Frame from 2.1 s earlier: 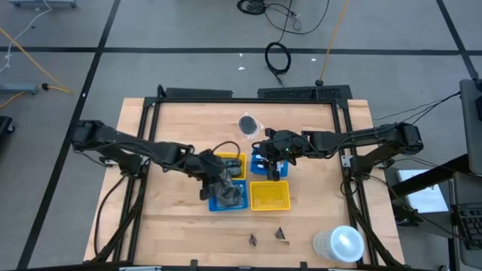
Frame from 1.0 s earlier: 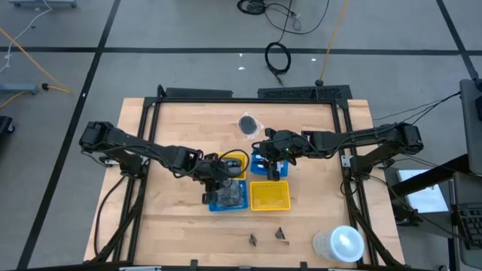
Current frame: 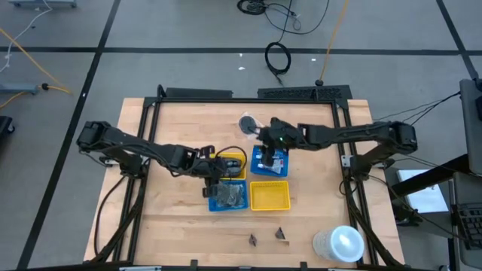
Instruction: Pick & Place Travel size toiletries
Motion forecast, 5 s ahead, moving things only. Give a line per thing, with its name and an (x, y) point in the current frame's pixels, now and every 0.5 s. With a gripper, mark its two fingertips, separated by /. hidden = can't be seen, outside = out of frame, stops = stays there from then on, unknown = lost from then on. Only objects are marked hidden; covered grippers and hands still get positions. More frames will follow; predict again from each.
round black pad in clear wrapper: (249, 125) (249, 125) (249, 125) (249, 125) (249, 125) (248, 125) (247, 126) (246, 127) (251, 125) (255, 142) (254, 162)
robot's left gripper: (222, 171)/(223, 178) (223, 156)/(225, 162) (227, 155)/(228, 161) (228, 155)/(229, 161) (228, 155)/(229, 162) (228, 156)/(230, 162) (228, 156)/(230, 162) (228, 155)/(230, 162) (228, 153)/(230, 159) (231, 152)/(232, 159) (240, 150)/(240, 157)
robot's right gripper: (254, 146)/(256, 139) (259, 130)/(262, 125) (260, 128)/(263, 124) (261, 127)/(265, 124) (259, 127)/(263, 124) (257, 131)/(262, 125) (259, 132)/(259, 132) (256, 128)/(256, 128) (255, 122)/(255, 122) (256, 136)/(256, 136) (256, 161)/(256, 161)

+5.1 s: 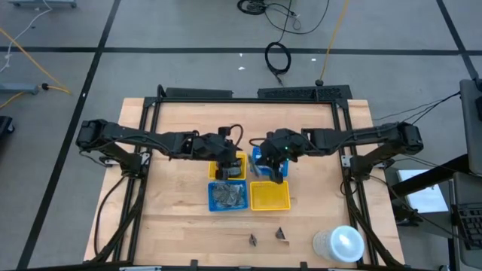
round black pad in clear wrapper: (253, 166) (252, 175) (252, 177) (253, 179) (253, 180) (244, 177) (229, 187) (225, 193) (225, 197) stops
robot's left gripper: (242, 150)/(242, 157) (249, 165)/(247, 172) (255, 165)/(253, 172) (255, 171)/(252, 178) (254, 174)/(252, 178) (246, 175)/(246, 176) (227, 183)/(227, 183) (224, 191)/(224, 192) (223, 191)/(223, 196) (227, 188)/(227, 198) (234, 179)/(233, 191)
robot's right gripper: (256, 164)/(256, 164) (255, 172)/(255, 172) (256, 175)/(256, 175) (255, 175)/(255, 175) (255, 175)/(255, 175) (254, 172)/(254, 170) (256, 174)/(255, 167) (256, 175)/(256, 168) (256, 177)/(256, 170) (256, 177)/(256, 170) (265, 203)/(264, 196)

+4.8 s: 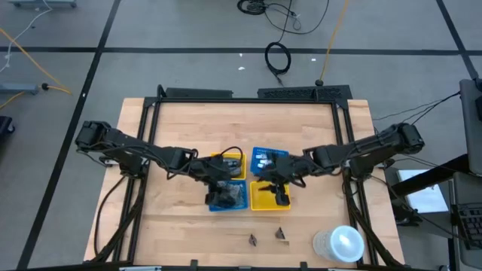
dark gray toiletry tube: (280, 234) (280, 234) (280, 234) (280, 234) hidden hidden hidden hidden (269, 205) (265, 195) (264, 191)
robot's right gripper: (259, 189)/(258, 182) (271, 218)/(270, 211) (272, 234)/(272, 227) (282, 231)/(284, 225) (282, 233)/(286, 228) (281, 234)/(285, 228) (282, 232)/(283, 230) (281, 228)/(281, 228) (273, 200)/(273, 200) (267, 186)/(267, 186) (268, 187)/(268, 186)

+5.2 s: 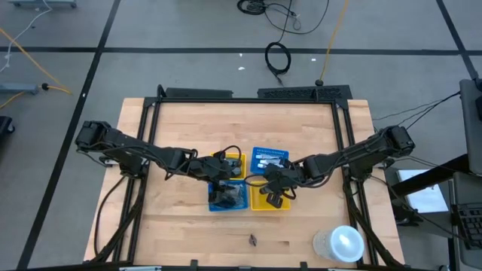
dark gray toiletry tube: (264, 191) (270, 199) hidden hidden (270, 199) stops
robot's right gripper: (267, 187)/(268, 186) (264, 190)/(266, 184) (255, 215)/(255, 209) (256, 238)/(257, 232) (255, 250)/(256, 246) (255, 246)/(256, 242) (254, 242)/(256, 238) (254, 238)/(256, 235) (256, 235)/(256, 235) (264, 211)/(264, 211) (271, 194)/(271, 194)

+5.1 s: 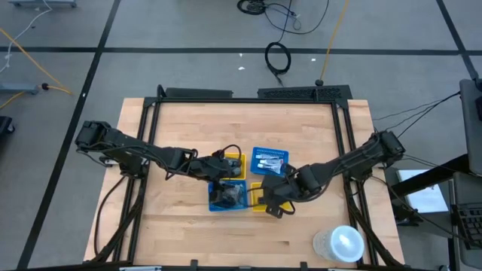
robot's left gripper: (236, 175)/(235, 187) (236, 173)/(236, 185) (237, 173)/(236, 185) (237, 170)/(237, 183) (239, 154)/(240, 166) (215, 132)/(218, 144) (191, 133)/(195, 143) (191, 141)/(194, 151) stops
robot's right gripper: (272, 193)/(272, 193) (266, 189)/(266, 189) (263, 191)/(264, 188) (263, 191)/(265, 182) (267, 170)/(268, 163) (291, 151)/(293, 144) (308, 145)/(309, 139) (301, 161)/(301, 154) stops

